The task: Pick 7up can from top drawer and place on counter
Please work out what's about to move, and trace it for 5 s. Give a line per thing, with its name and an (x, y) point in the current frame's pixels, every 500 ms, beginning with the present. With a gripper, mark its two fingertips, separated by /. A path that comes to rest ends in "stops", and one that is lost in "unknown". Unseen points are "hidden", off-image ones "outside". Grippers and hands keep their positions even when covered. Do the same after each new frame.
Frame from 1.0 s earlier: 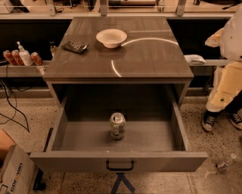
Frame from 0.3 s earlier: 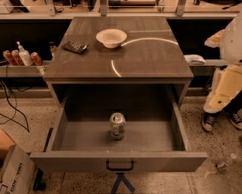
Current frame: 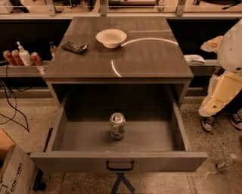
7up can: (118, 126) (118, 126) (118, 126) (118, 126) (118, 126) (118, 126) (118, 126) (118, 126) (118, 126) (119, 126) (127, 116)
robot gripper with yellow fingers: (203, 114)/(202, 48) (196, 116)/(195, 52) (193, 117)/(193, 53) (177, 124)/(179, 67) (156, 132)/(163, 81) (140, 136)/(150, 91) (127, 138)/(137, 97) (118, 138)/(127, 104) (109, 138)/(118, 110) (111, 131)/(116, 116) (120, 120)/(125, 105)

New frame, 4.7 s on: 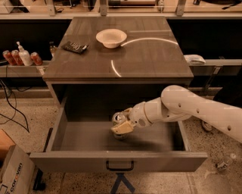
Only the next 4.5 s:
7up can: (120, 126) (131, 111) (141, 93) (150, 74) (156, 57) (160, 44) (159, 41) (157, 44) (155, 47) (155, 47)
robot gripper with yellow fingers: (113, 130)/(117, 116) (123, 115)/(128, 99) (135, 97)/(139, 80) (144, 77)/(149, 61) (150, 58)/(155, 43) (152, 44)/(158, 30) (152, 41)/(158, 28) (150, 43)/(156, 31) (148, 44)/(154, 34) (147, 45)/(153, 34)

